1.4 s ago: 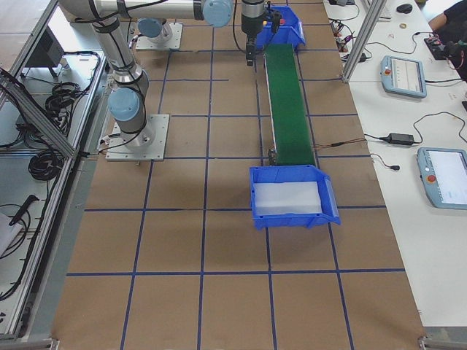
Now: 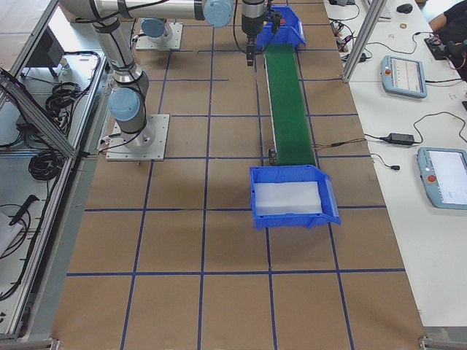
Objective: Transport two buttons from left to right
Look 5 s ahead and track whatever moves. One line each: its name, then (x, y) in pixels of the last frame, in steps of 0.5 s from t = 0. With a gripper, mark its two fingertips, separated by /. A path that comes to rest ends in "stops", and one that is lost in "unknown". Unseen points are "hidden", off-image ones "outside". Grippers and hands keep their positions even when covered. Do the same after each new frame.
yellow push button: (265, 28) hidden hidden hidden hidden hidden hidden hidden (276, 39) (276, 41) (277, 43)
robot's left gripper: outside/(268, 5) (269, 9)/(270, 17) (264, 16)/(265, 24) (262, 18)/(263, 26) (263, 19)/(263, 24) (265, 12)/(266, 16) outside/(268, 4) (271, 9)/(273, 12) (277, 27)/(278, 31) (276, 31)/(278, 35) (277, 34)/(279, 37)

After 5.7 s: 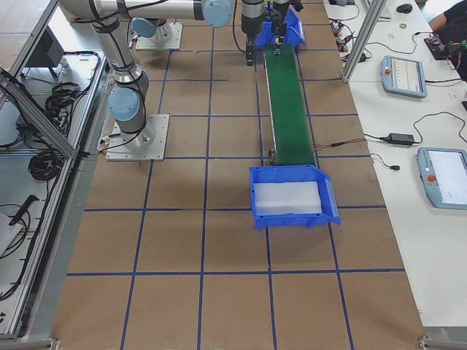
yellow push button: (278, 47) (278, 48) (279, 49) (279, 51) (279, 52) (279, 53) (279, 55) (279, 57) (279, 58) stops
red push button: hidden hidden hidden (282, 26) (282, 26) (282, 26) (282, 26) (282, 24) (280, 16) (279, 17) (280, 30)
robot's left gripper: (276, 33)/(280, 39) (279, 21)/(284, 29) (281, 7)/(284, 15) (277, 7)/(280, 16) (276, 13)/(278, 22) (277, 15)/(279, 24) (279, 18)/(281, 26) (280, 19)/(281, 23) (278, 5)/(279, 9) (274, 1)/(275, 4) (279, 23)/(280, 26)

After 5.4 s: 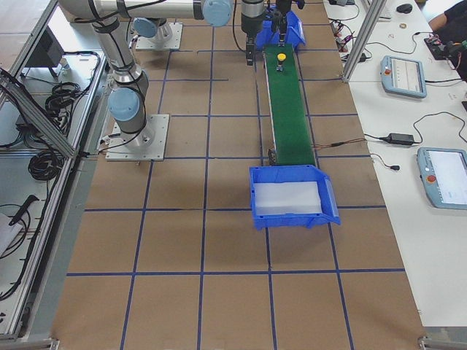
yellow push button: (281, 62) (281, 64) (281, 66) (281, 67) (281, 69) (282, 70) (282, 72) (283, 74) (283, 76) (283, 77) (284, 79)
red push button: (282, 39) (281, 42) (281, 45) (281, 47) (281, 48) (281, 50) (282, 51) (282, 53) (282, 54) stops
robot's left gripper: (281, 34)/(282, 37) (280, 36)/(281, 39) (278, 19)/(280, 28) outside/(264, 3) outside outside stops

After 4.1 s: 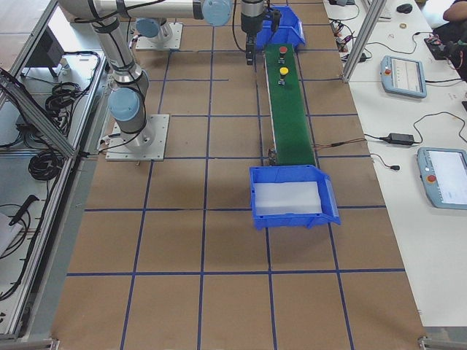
yellow push button: (283, 76) (283, 78) (284, 80) (284, 82) (284, 84) (285, 86) (285, 87) (285, 89) (285, 91) (285, 93) (286, 96)
red push button: (282, 55) (283, 56) (283, 58) (283, 60) (283, 62) (283, 64) (284, 65) (284, 67) (284, 69) stops

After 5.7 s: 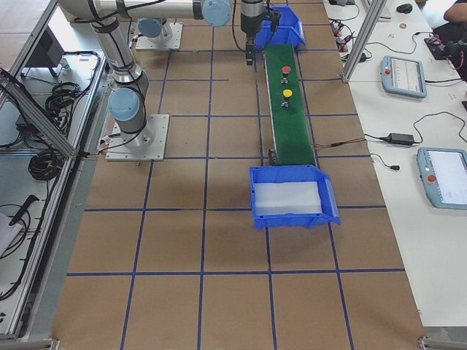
yellow push button: (286, 98) (286, 101) (287, 103) (287, 105) (287, 107) (288, 109) (288, 111) (289, 114) (289, 116) (289, 117) (289, 120)
red push button: (285, 75) (286, 77) (286, 79) (286, 80) (287, 82) (287, 84) (287, 86) (287, 88) (288, 90) (288, 92) (289, 94)
robot's right gripper: (251, 49)/(250, 64) (251, 50)/(249, 65) (251, 50)/(249, 65) (251, 50)/(249, 65) (251, 50)/(249, 65) (250, 51)/(249, 65) (251, 51)/(249, 66) (250, 55)/(248, 69) (257, 66)/(256, 80) (277, 80)/(282, 96) (282, 107)/(296, 124)

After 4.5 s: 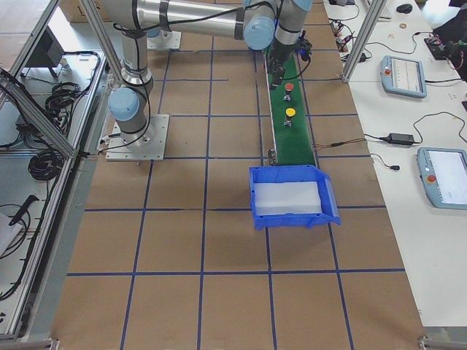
yellow push button: (289, 117) (289, 120) (290, 124) (290, 127) (291, 129) (291, 132) (291, 134) (296, 138) (302, 142) (308, 146) (304, 179)
red push button: (288, 92) (289, 94) hidden hidden hidden hidden hidden hidden hidden (292, 114) (292, 116)
robot's right gripper: (277, 81)/(283, 97) (282, 108)/(296, 125) (283, 124)/(302, 135) (284, 133)/(305, 136) (282, 133)/(303, 135) (280, 136)/(301, 138) (279, 135)/(299, 139) (283, 137)/(298, 139) (291, 137)/(300, 138) (304, 146)/(313, 147) (304, 191)/(313, 190)

